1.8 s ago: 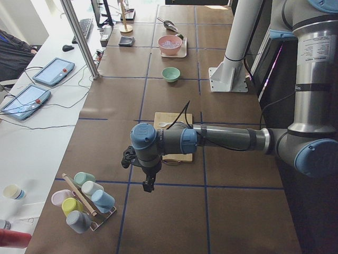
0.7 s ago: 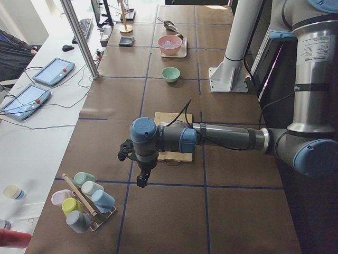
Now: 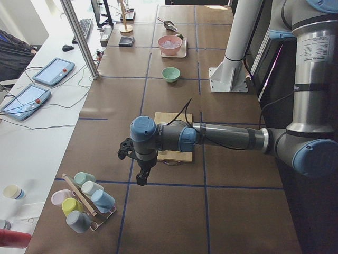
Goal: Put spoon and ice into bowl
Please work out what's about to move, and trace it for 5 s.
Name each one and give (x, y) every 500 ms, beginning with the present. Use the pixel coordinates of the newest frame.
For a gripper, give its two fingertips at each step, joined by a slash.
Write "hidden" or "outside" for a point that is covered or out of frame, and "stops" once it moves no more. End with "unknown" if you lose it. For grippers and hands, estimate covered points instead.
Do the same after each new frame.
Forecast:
white plastic spoon: (170, 124) hidden hidden hidden (170, 124) (170, 124) (170, 124) (170, 122) (170, 117) (169, 104) (167, 86)
robot's left gripper: (145, 183)/(154, 165) (146, 171)/(152, 155) (156, 148)/(157, 134) (168, 133)/(166, 120) (172, 130)/(172, 118) (175, 130)/(174, 119) (176, 129)/(175, 120) (175, 125)/(175, 123) (175, 122)/(175, 120) (172, 103)/(172, 100) (170, 83)/(171, 81)

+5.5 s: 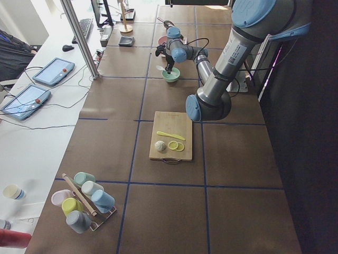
white plastic spoon: (165, 69) (170, 73) (175, 76) stops
robot's left gripper: (169, 74)/(170, 72) (174, 74)/(175, 72) (174, 76)/(177, 70) (170, 82)/(175, 74) (159, 99)/(166, 90) (152, 133)/(158, 120) (149, 169)/(155, 152) (152, 173)/(157, 154) (154, 173)/(159, 154) (156, 174)/(161, 155) (157, 174)/(162, 156)
robot's right gripper: (172, 7)/(170, 4) (172, 8)/(170, 4) (172, 8)/(170, 4) (171, 8)/(170, 4) (168, 7)/(167, 4) (166, 12)/(165, 9) (167, 20)/(167, 16) (169, 31)/(168, 26) (172, 41)/(168, 36) (172, 42)/(166, 37) (171, 44)/(165, 39)

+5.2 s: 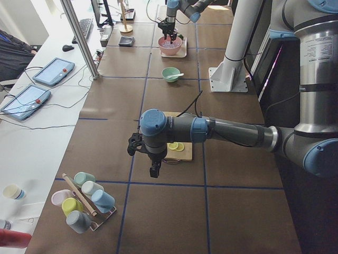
clear ice cube: (170, 43) (170, 43) (170, 43) (170, 43) (170, 47) (172, 59) (173, 66) (173, 70) (172, 74) (172, 76) (172, 76)
robot's right gripper: (171, 44)/(165, 40) (171, 45)/(166, 41) (170, 44)/(168, 43) (169, 43)/(168, 41) (169, 47)/(169, 45) (173, 59)/(174, 57) (173, 72)/(174, 70) (174, 75)/(175, 72) (174, 76)/(176, 69) (168, 71)/(170, 63) (156, 53)/(157, 46)

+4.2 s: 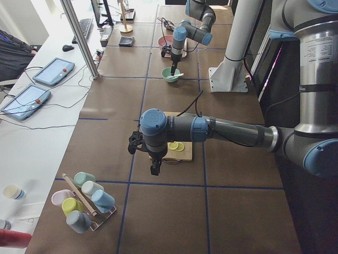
robot's left gripper: (158, 172)/(162, 153) (159, 174)/(163, 155) (162, 179)/(165, 160) (161, 181)/(164, 162) (159, 181)/(163, 162) (160, 188)/(163, 169) (160, 185)/(164, 165) (158, 181)/(162, 162) stops
robot's right gripper: (173, 76)/(175, 68) (163, 65)/(165, 58) (152, 43)/(153, 37) (155, 22)/(152, 16) (166, 7)/(164, 2) (176, 3)/outside stops

